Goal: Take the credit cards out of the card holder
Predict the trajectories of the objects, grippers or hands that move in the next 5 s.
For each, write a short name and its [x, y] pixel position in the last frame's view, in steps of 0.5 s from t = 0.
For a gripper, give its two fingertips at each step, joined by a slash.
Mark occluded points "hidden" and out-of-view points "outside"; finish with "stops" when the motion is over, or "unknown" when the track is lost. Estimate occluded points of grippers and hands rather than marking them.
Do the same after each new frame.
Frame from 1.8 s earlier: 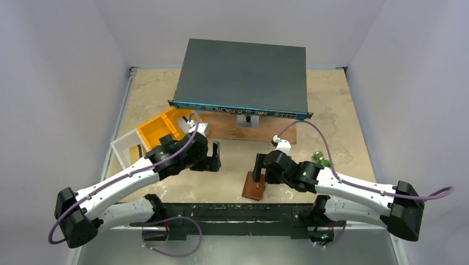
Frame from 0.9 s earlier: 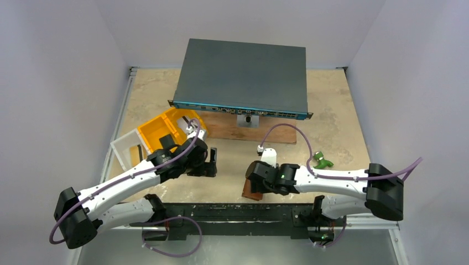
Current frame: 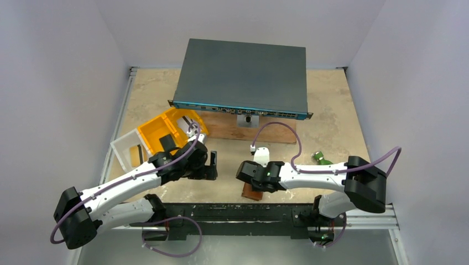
brown leather card holder: [254, 187] [247, 187] [239, 186] [234, 184] [237, 186] [239, 187] stops
robot's left gripper: [196, 174]/[217, 174] [205, 177]/[223, 177] [216, 179]/[226, 179] [207, 180]/[219, 180] [210, 182]/[219, 182] [216, 183]/[223, 183] [225, 184]/[231, 185] [236, 182]/[241, 183] [247, 181]/[256, 182] [246, 183]/[256, 183] [249, 183]/[252, 183]
robot's right gripper: [255, 184]/[259, 184] [253, 184]/[253, 184] [247, 178]/[247, 178] [237, 170]/[237, 170] [258, 176]/[258, 176] [266, 185]/[266, 185] [260, 180]/[260, 180] [260, 180]/[260, 180] [259, 175]/[262, 175] [256, 180]/[256, 180] [253, 182]/[253, 182]

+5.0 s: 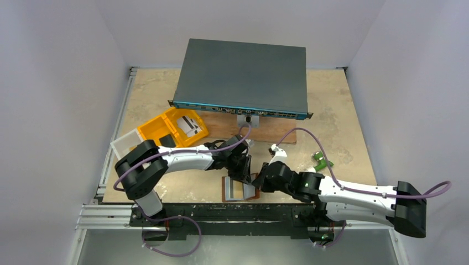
gold card with black stripe: [235, 189] [235, 189] [235, 188] [237, 188] [239, 189] [240, 188] [242, 188] [244, 187] [245, 186] [251, 184] [253, 180]
robot's left gripper: [249, 183]/[251, 183] [245, 179]/[247, 180] [227, 185]/[229, 185] [229, 186]/[230, 186] [232, 186]/[232, 186] [233, 186]/[233, 186] [232, 185]/[232, 185] [232, 185]/[232, 185] [233, 184]/[233, 184] [233, 184]/[233, 184] [228, 181]/[228, 181]
robot's right gripper: [253, 183]/[253, 183] [254, 188]/[254, 188] [246, 185]/[247, 185] [246, 183]/[248, 184] [244, 186]/[246, 186] [244, 186]/[245, 186] [247, 185]/[247, 185] [247, 185]/[250, 186] [248, 184]/[248, 184] [254, 182]/[254, 182] [256, 178]/[256, 178]

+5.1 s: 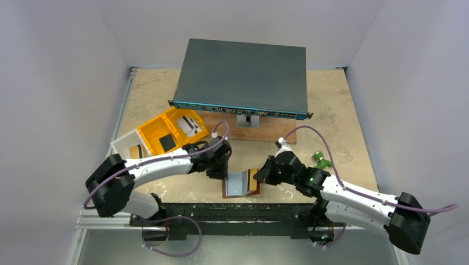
gold card with black stripe: [253, 179] [246, 173] [236, 167] [229, 166] [223, 167] hidden hidden [139, 156] [137, 157] hidden hidden
robot's left gripper: [225, 178]/[228, 178] [218, 169]/[227, 169] [216, 166]/[222, 165] [223, 165]/[226, 165] [217, 167]/[217, 167] [177, 166]/[177, 166] [143, 154]/[143, 154] [132, 147]/[132, 147] [123, 149]/[139, 140] [166, 153]/[180, 147] [179, 161]/[191, 156]
robot's right gripper: [254, 176]/[254, 176] [249, 170]/[249, 170] [236, 162]/[236, 162] [229, 161]/[229, 161] [226, 160]/[237, 164] [231, 162]/[246, 165] [237, 165]/[252, 165] [237, 163]/[252, 161] [236, 159]/[252, 157] [220, 177]/[234, 172] [214, 186]/[217, 185]

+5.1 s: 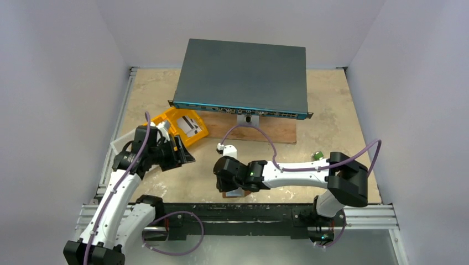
robot's left gripper: [183, 164]/[194, 159] [198, 172]/[206, 169] [217, 178]/[219, 177] [226, 181]/[226, 181] [225, 181]/[225, 181] [219, 184]/[219, 184] [223, 184]/[223, 184] [227, 183]/[227, 183] [229, 182]/[229, 182] [226, 182]/[226, 182] [217, 187]/[217, 187]
robot's right gripper: [218, 186]/[221, 185] [231, 184]/[235, 184] [237, 186]/[247, 185] [233, 185]/[243, 184] [230, 185]/[231, 185] [229, 186]/[229, 186] [231, 187]/[231, 187] [229, 183]/[233, 184] [226, 180]/[228, 180] [234, 185]/[234, 185] [234, 187]/[234, 187]

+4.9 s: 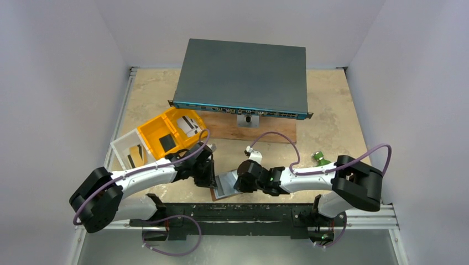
robot's left gripper: [217, 187]/[217, 187] [219, 186]/[219, 186] [218, 184]/[218, 184] [222, 185]/[222, 185] [225, 184]/[225, 184] [232, 180]/[232, 180] [240, 181]/[240, 181] [236, 178]/[236, 178] [218, 187]/[218, 187] [221, 186]/[221, 186] [223, 185]/[223, 185]
robot's right gripper: [235, 187]/[235, 187] [234, 187]/[234, 187] [234, 187]/[234, 187] [234, 187]/[234, 187] [232, 179]/[233, 179] [238, 177]/[240, 177] [238, 178]/[240, 178] [242, 182]/[243, 182] [236, 181]/[238, 181] [230, 183]/[233, 184] [231, 184]/[233, 184]

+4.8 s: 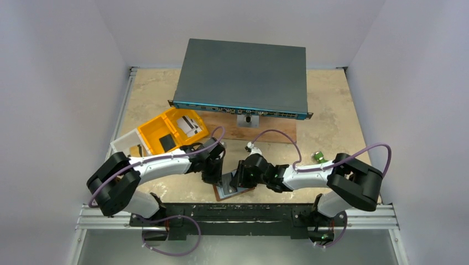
black card: [228, 184] [229, 184] [231, 184] [231, 184] [232, 183] [232, 183] [232, 183] [233, 182] [236, 182] [237, 183] [241, 182]
robot's right gripper: [230, 184]/[233, 184] [234, 185]/[234, 185] [237, 186]/[237, 186] [237, 187]/[238, 187] [236, 186]/[238, 186] [237, 185]/[238, 186] [236, 185]/[237, 185] [236, 185]/[236, 185] [239, 185]/[239, 185] [235, 183]/[236, 184] [240, 183]/[240, 183]

